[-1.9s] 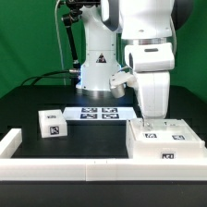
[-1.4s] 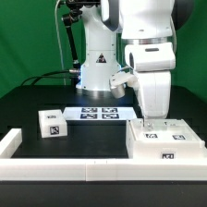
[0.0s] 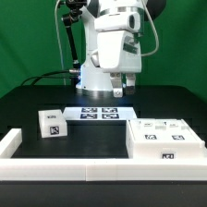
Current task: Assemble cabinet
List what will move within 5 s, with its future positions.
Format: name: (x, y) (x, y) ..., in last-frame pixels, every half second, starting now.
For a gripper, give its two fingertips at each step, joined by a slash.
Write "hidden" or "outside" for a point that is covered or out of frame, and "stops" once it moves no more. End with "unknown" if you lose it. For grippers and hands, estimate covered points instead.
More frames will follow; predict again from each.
gripper: (120, 97)/(129, 95) (119, 99)/(133, 97) (119, 100)/(149, 97) (118, 103)/(152, 99) (131, 110)/(166, 106) (131, 121)/(166, 118) (133, 123)/(168, 120) (136, 136)/(171, 133) (133, 140)/(169, 137) (132, 140)/(168, 137) (143, 140)/(154, 139)

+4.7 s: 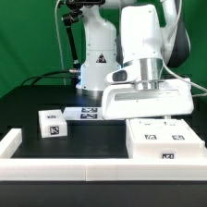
white cabinet body: (164, 138) (160, 137) (158, 137) (158, 130) (160, 126) (162, 124) (164, 123) (165, 122) (165, 121) stops
white cabinet door with handle: (148, 131) (145, 129) (143, 129) (144, 122) (146, 120) (148, 119) (150, 119) (152, 119) (152, 118) stops
white cabinet door with handle: (175, 131) (170, 129) (169, 129) (170, 122) (173, 120) (176, 119) (178, 119) (180, 119) (180, 118) stops
gripper: (137, 140)/(162, 138) (144, 140)/(153, 139) (148, 139)/(148, 139) (149, 120)/(149, 120) (152, 104)/(152, 103) (157, 97)/(157, 97) (159, 92)/(160, 92) (160, 87)/(160, 87) (165, 82)/(165, 82) (166, 81)/(166, 81) (163, 80)/(163, 80)

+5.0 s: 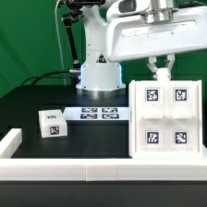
white cabinet body: (166, 120) (163, 120) (159, 120) (158, 121) (148, 127) stops
white cabinet door with handle: (153, 117) (150, 117) (147, 117) (146, 118) (135, 130) stops
white cabinet door with handle: (181, 117) (178, 117) (174, 117) (173, 118) (165, 131) stops
gripper: (163, 80)/(163, 80) (161, 80)/(161, 80) (154, 82)/(154, 82) (153, 83)/(153, 83) (156, 77)/(156, 77) (146, 79)/(165, 76) (121, 87)/(158, 82) (96, 91)/(134, 86) (82, 94)/(119, 91) (57, 96)/(93, 93) (48, 98)/(83, 95)

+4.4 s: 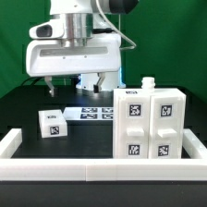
white rectangular cabinet top: (53, 124) (53, 124) (53, 124) (53, 124) (53, 123) (54, 123) (61, 113) (84, 89) (110, 74) (126, 66) (136, 61)
gripper: (56, 96)/(92, 93) (53, 97)/(89, 94) (34, 106)/(68, 102) (33, 119)/(66, 114) (35, 126)/(67, 121) (40, 125)/(62, 122) (45, 115)/(68, 112) (65, 92)/(89, 88) (95, 74)/(120, 71) (107, 71)/(133, 68) (115, 64)/(142, 61)

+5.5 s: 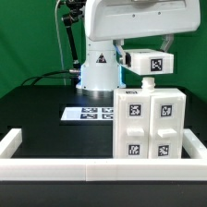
white cabinet body: (148, 127) (148, 127) (148, 127) (148, 127) (148, 126) (147, 125) (147, 125) (147, 125) (147, 125) (148, 125) (153, 124)
white cabinet door with handle: (135, 130) (135, 130) (135, 130) (135, 130) (134, 129) (134, 128) (135, 129) (135, 129) (134, 129) (135, 128) (138, 127)
white rectangular cabinet top: (148, 62) (150, 65) (153, 70) (152, 71) (152, 75) (151, 78) (151, 79) (151, 79) (149, 80) (147, 80) (153, 79)
gripper: (128, 64)/(156, 60) (129, 67)/(158, 63) (132, 72)/(162, 68) (131, 73)/(161, 69) (132, 76)/(161, 72) (131, 81)/(160, 77) (131, 81)/(160, 77) (131, 81)/(160, 77) (131, 80)/(162, 78) (133, 79)/(164, 79) (144, 78)/(168, 81)

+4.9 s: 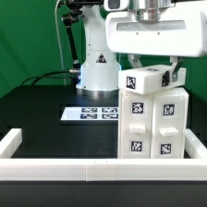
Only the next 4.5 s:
white cabinet body: (152, 125) (156, 124) (158, 124) (157, 123) stops
white cabinet door with handle: (137, 127) (140, 126) stops
white cabinet door with handle: (167, 130) (169, 130) (170, 130) (172, 132) stops
white rectangular cabinet top: (152, 79) (159, 79) (162, 79) (160, 79) stops
gripper: (142, 78)/(168, 81) (152, 77)/(170, 82) (159, 77)/(167, 83) (165, 76)/(165, 83) (166, 68)/(169, 75) (168, 62)/(174, 67) (160, 63)/(193, 63) (155, 65)/(198, 62) (155, 66)/(202, 62) (155, 70)/(193, 64)

